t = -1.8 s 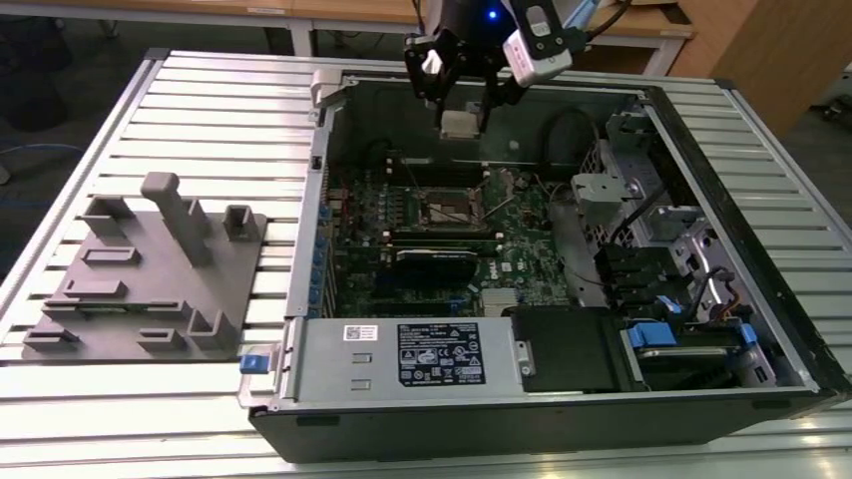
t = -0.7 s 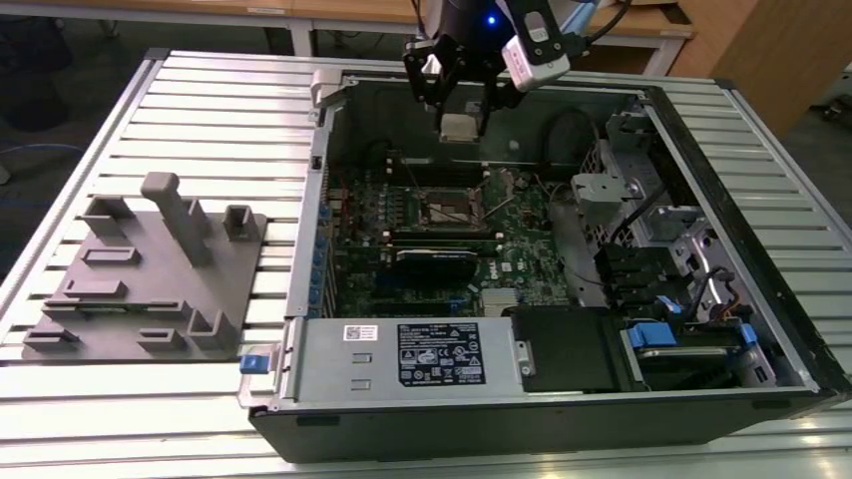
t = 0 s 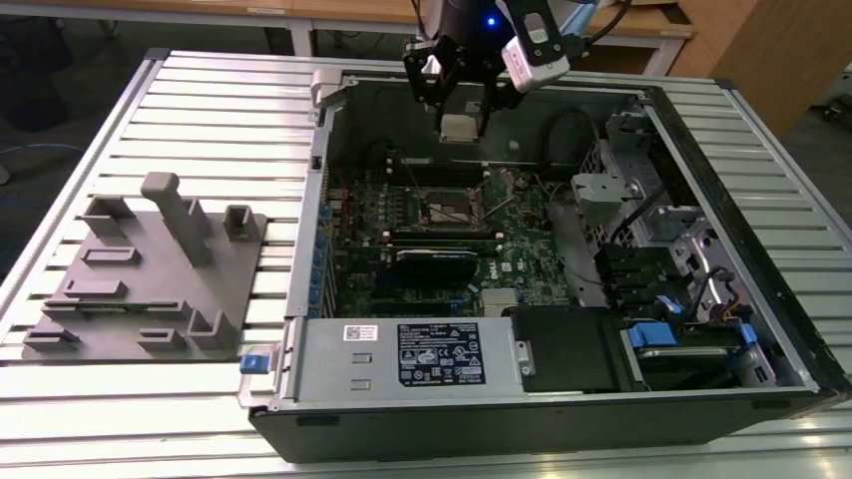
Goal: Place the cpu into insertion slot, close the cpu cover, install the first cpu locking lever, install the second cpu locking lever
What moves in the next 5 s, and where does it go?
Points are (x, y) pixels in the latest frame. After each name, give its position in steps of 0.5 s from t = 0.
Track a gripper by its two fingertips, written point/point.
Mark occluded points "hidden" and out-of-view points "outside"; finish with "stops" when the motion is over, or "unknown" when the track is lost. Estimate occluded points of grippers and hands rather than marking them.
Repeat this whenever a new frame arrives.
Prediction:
cpu with gray grip block: (458, 128) (458, 129) (458, 129) (458, 130) (457, 133) (457, 137) (457, 141) (457, 144) (456, 147) stops
gripper: (475, 141)/(439, 140) (475, 142)/(438, 140) (475, 143)/(438, 141) (475, 143)/(438, 141) (474, 145)/(438, 143) (473, 149)/(438, 148) (473, 153)/(437, 151) (472, 155)/(437, 154) stops

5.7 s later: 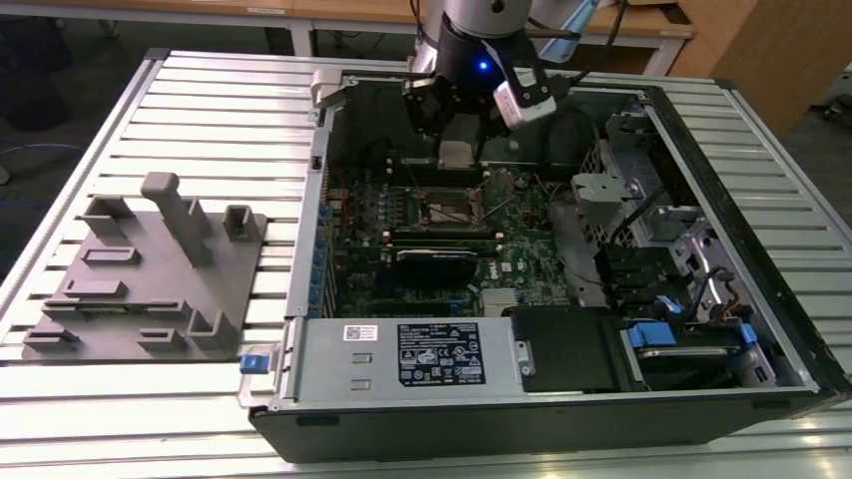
cpu with gray grip block: (455, 156) (454, 159) (453, 163) (453, 168) (453, 171) stops
gripper: (471, 165)/(437, 164) (471, 169)/(436, 168) (470, 173)/(436, 172) (468, 177)/(435, 176) (468, 182)/(434, 181) (467, 185)/(434, 184) stops

